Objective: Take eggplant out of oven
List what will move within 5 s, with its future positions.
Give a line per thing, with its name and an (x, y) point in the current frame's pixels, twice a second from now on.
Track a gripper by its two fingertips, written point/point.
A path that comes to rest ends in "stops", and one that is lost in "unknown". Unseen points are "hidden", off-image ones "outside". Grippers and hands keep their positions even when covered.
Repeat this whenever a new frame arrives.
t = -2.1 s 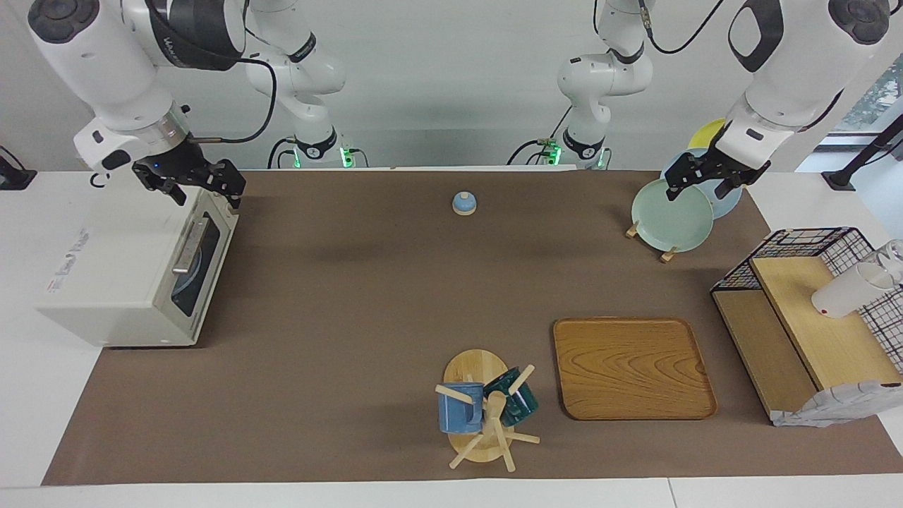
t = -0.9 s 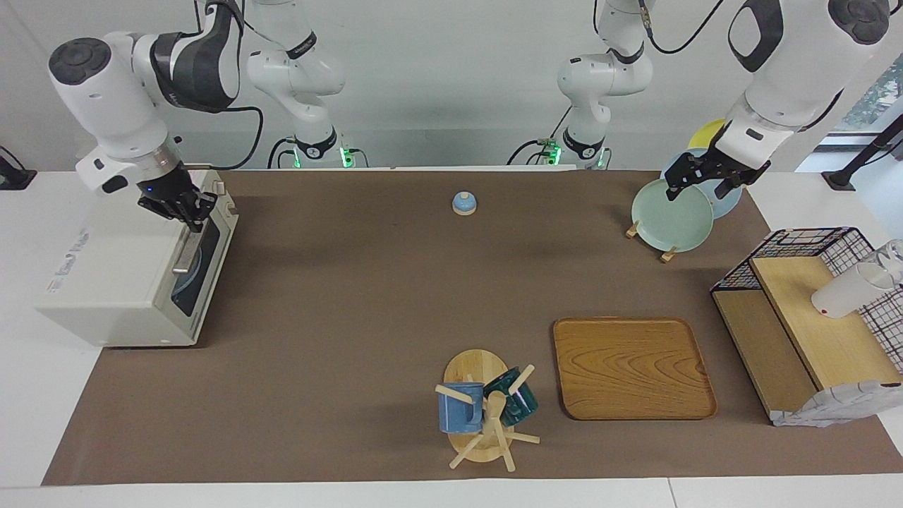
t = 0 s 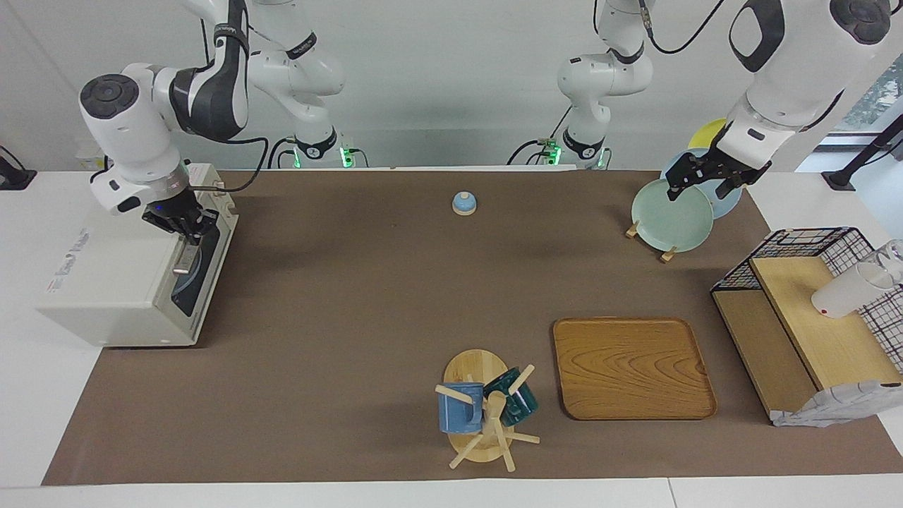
oven door with glass window: (202, 265) (209, 266) (226, 272) (238, 279) (246, 285) stops
light blue plate: (196, 268) (196, 268) (196, 268) (196, 268) (196, 268) (196, 268) (196, 268) (205, 268) (247, 266) (355, 250) (448, 266)
dark purple eggplant: hidden hidden hidden hidden (181, 262) (181, 262) (181, 262) (189, 262) (231, 261) (338, 249) (432, 266)
robot's right gripper: (195, 241)/(195, 241) (216, 245)/(217, 245) (259, 265)/(260, 265) (284, 292)/(284, 292) (295, 302)/(296, 302) (267, 285)/(291, 286) (232, 269)/(257, 271) (240, 276)/(249, 277) (282, 258)/(284, 258) (395, 242)/(396, 242) (490, 265)/(491, 265)

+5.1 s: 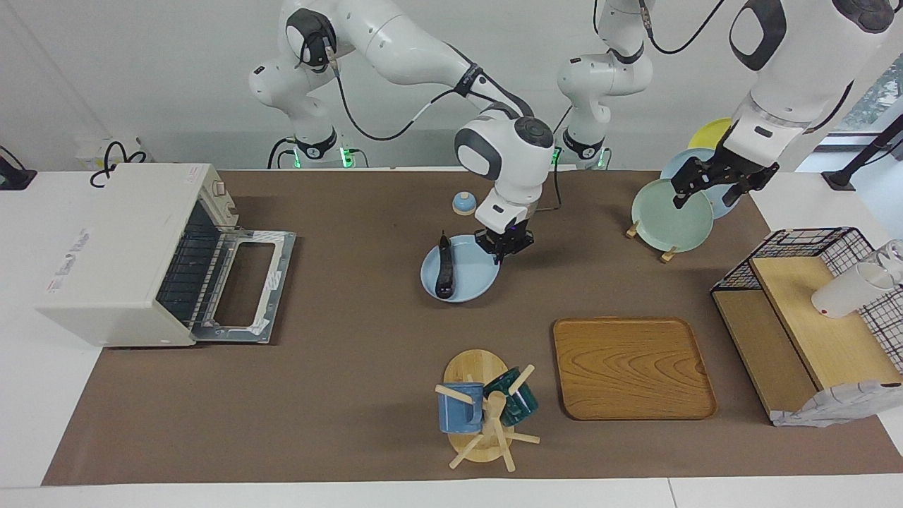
oven door with glass window: (246, 285) (246, 285) (246, 285) (246, 285) (245, 285) (238, 280) (209, 266) (202, 265) stops
light blue plate: (460, 268) (480, 266) stops
dark purple eggplant: (444, 268) (468, 264) (479, 265) (480, 265) (480, 265) (480, 265) (480, 265) (480, 265) (488, 270) (549, 292) (628, 336)
robot's left gripper: (681, 204)/(728, 201) (682, 206)/(729, 203) (682, 210)/(728, 206) (626, 226)/(672, 225) (538, 259)/(580, 262) (483, 270)/(521, 272) (465, 273)/(501, 272) (464, 273)/(493, 269) (473, 274)/(485, 273) (539, 291)/(552, 289) (626, 345)/(638, 342)
robot's right gripper: (497, 263)/(498, 263) (511, 265)/(523, 265) (420, 289)/(427, 289) (332, 297)/(333, 297) (292, 300)/(292, 300) (278, 295)/(278, 295) (218, 263)/(218, 263) (205, 247)/(205, 247) (196, 208)/(210, 208) (172, 187)/(225, 183) (180, 182)/(234, 180)

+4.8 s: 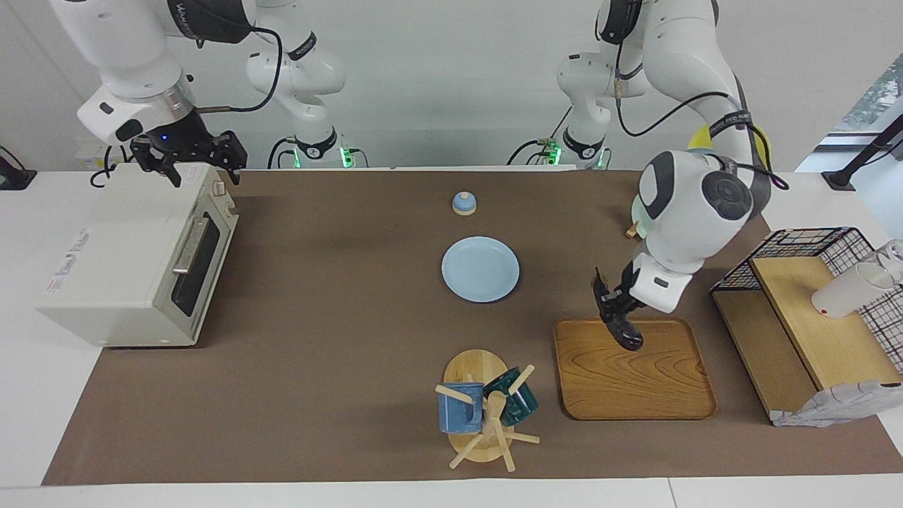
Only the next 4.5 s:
dark purple eggplant: (615, 313) (645, 367) stops
robot's left gripper: (605, 319)/(618, 316) (637, 372)/(650, 368) (634, 376)/(647, 372) (639, 373)/(678, 364) (688, 288)/(731, 278) (671, 225)/(713, 215) (653, 202)/(694, 193) (664, 172)/(707, 162) (666, 186)/(709, 178) (667, 185)/(710, 178)

